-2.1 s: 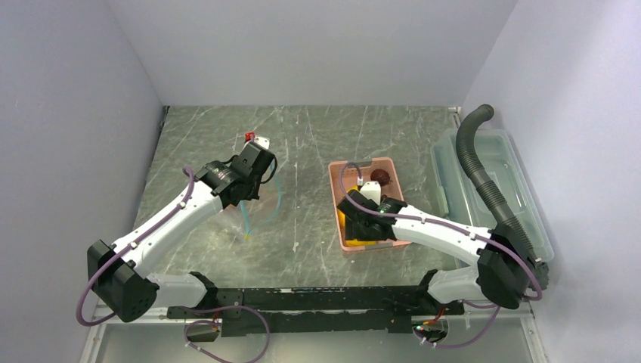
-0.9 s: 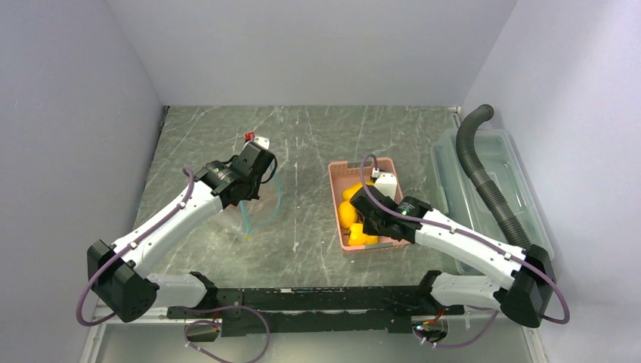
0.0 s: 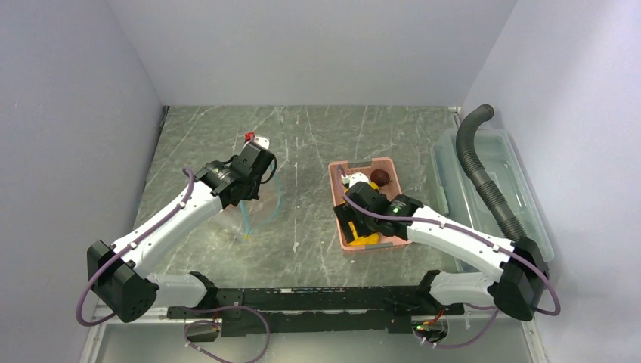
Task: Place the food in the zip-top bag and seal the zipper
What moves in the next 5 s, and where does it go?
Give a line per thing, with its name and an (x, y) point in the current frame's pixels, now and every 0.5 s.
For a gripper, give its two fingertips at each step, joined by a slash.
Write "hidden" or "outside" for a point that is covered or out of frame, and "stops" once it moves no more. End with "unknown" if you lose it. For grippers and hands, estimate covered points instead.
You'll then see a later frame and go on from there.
yellow bell pepper: (364, 236) (364, 236) (364, 236) (366, 235) (372, 230) (360, 211) (332, 190) (304, 184) (280, 189) (269, 200) (261, 212)
robot's right gripper: (348, 233)/(372, 221) (347, 237)/(370, 224) (348, 240)/(371, 227) (354, 235)/(373, 227) (364, 223)/(385, 220) (358, 201)/(379, 200) (328, 182)/(346, 181) (300, 173)/(316, 174) (277, 181)/(292, 180) (266, 191)/(281, 192) (260, 203)/(274, 206)

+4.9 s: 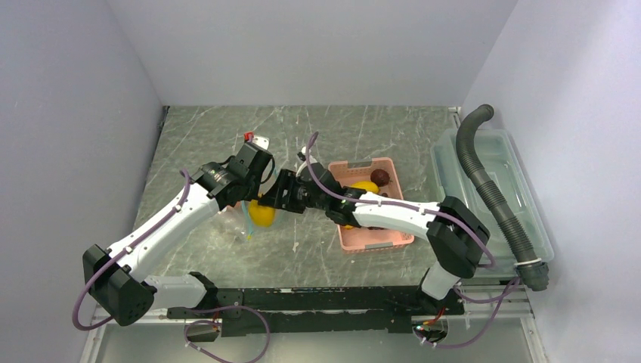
yellow bell pepper: (262, 212) (258, 211) (255, 210) (251, 208) stops
robot's right gripper: (260, 201)/(274, 205) (253, 201)/(269, 205) (247, 199)/(267, 203) (260, 198)/(281, 200) (279, 199)/(301, 195) (318, 202)/(343, 195) (346, 209)/(366, 207) (347, 217)/(364, 216) (345, 214)/(363, 213) (341, 214)/(360, 214) (338, 205)/(360, 205)

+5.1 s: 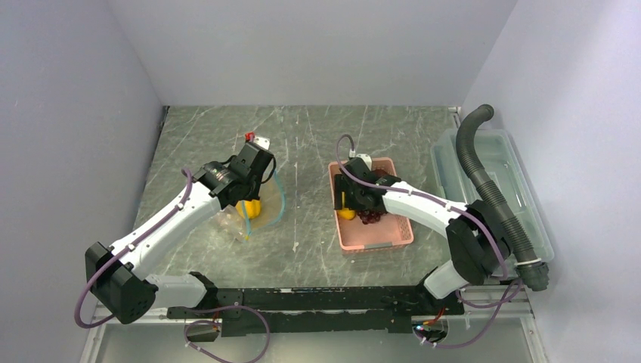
yellow lemon: (347, 208) (343, 205) (343, 204) (343, 205) (343, 206) (343, 205) (342, 201) (341, 196) (325, 195) (308, 194) (291, 192)
robot's right gripper: (338, 204)/(360, 204) (335, 203)/(356, 202) (338, 202)/(352, 202) (343, 192)/(355, 192) (341, 200)/(354, 200) (336, 204)/(355, 204) (334, 203)/(350, 203) (336, 198)/(353, 199) (338, 191)/(355, 191) (314, 202)/(330, 198) (288, 200)/(304, 196)

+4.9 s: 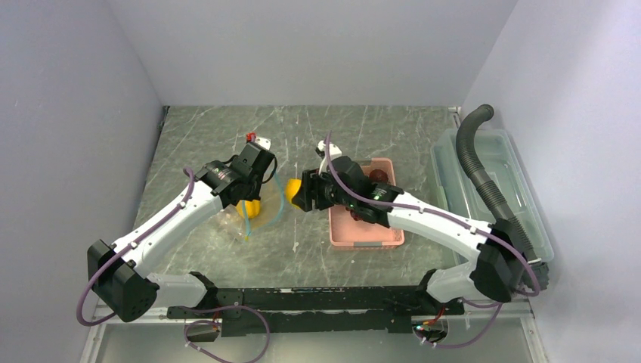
clear zip-top bag: (247, 208) (247, 208) (247, 208) (247, 208) (247, 208) (248, 208) (248, 208) (250, 206) (256, 203) (272, 195) (280, 189)
yellow bell pepper: (249, 208) (249, 208) (248, 208) (246, 207) (247, 207) (247, 207) (247, 207) (251, 205) (259, 200) (277, 192) (291, 190)
yellow lemon: (295, 192) (276, 194) (260, 209) (254, 214) (255, 213) (256, 213) (256, 213) (258, 211) (264, 208) (279, 203) (278, 202)
orange fruit: hidden hidden hidden hidden hidden hidden hidden hidden hidden (260, 193) (275, 189)
robot's right gripper: (294, 200)/(309, 195) (267, 203)/(282, 199) (255, 215)/(270, 211) (251, 222)/(272, 217) (258, 209)/(280, 203) (273, 202)/(295, 199) (277, 209)/(295, 208) (282, 205)/(287, 205) (285, 198)/(286, 198) (296, 187)/(296, 187) (298, 174)/(298, 174)

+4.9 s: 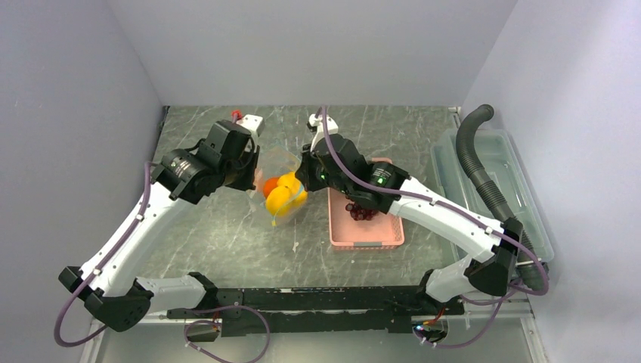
clear zip-top bag: (279, 188) (283, 198) (287, 204) (287, 202) (277, 193) (265, 199) (257, 203) stops
yellow bell pepper: (290, 189) (295, 204) (299, 212) (298, 211) (286, 207) (269, 212) (257, 216) stops
yellow lemon: (278, 201) (274, 213) (276, 217) (277, 213) (262, 210) (247, 213) (235, 214) stops
orange fruit: (274, 189) (276, 197) (281, 201) (282, 196) (271, 187) (256, 193) (248, 197) (250, 196) stops
robot's left gripper: (254, 179)/(254, 179) (259, 214)/(259, 214) (254, 171)/(254, 171) (258, 202)/(258, 202) (251, 173)/(251, 173) (247, 179)/(247, 179) (250, 182)/(250, 182) (253, 186)/(253, 186) stops
robot's right gripper: (298, 174)/(298, 173) (300, 206)/(300, 205) (307, 169)/(307, 169) (307, 197)/(307, 197) (302, 179)/(303, 179) (296, 189)/(296, 189) (291, 198)/(292, 197) (288, 193)/(303, 190) (316, 172)/(338, 170) (336, 172)/(361, 168) (338, 178)/(365, 173)

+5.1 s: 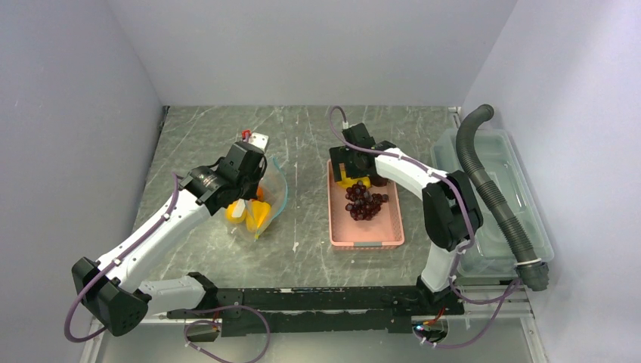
oblong yellow fruit: (353, 180) (353, 181) (354, 182) (352, 187) (352, 187) (357, 184) (364, 182) (364, 186) (360, 186) stops
robot's right gripper: (338, 178)/(364, 174) (336, 175)/(361, 170) (336, 184)/(361, 178) (336, 192)/(359, 186) (339, 191)/(360, 186) (344, 178)/(366, 174) (351, 175)/(373, 172) (356, 193)/(378, 191) (347, 188)/(370, 187) (347, 176)/(373, 176) (352, 175)/(375, 174)

